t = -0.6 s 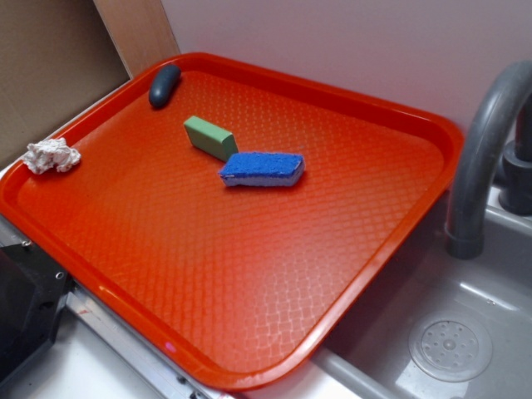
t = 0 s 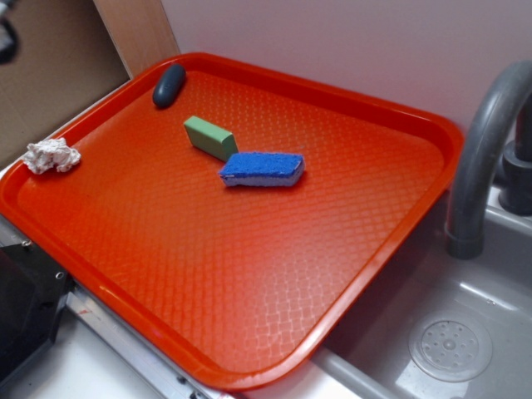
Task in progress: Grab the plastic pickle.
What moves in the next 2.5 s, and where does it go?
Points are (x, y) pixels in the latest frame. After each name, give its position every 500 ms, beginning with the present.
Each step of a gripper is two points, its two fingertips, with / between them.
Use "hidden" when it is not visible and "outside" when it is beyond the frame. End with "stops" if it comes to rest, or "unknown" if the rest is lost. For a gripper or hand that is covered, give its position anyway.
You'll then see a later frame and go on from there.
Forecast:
robot's right gripper: outside/(2, 43) (52, 73)/(107, 66) (102, 69)/(154, 63) (141, 69)/(190, 64) (151, 70)/(199, 69) (151, 79)/(196, 79)

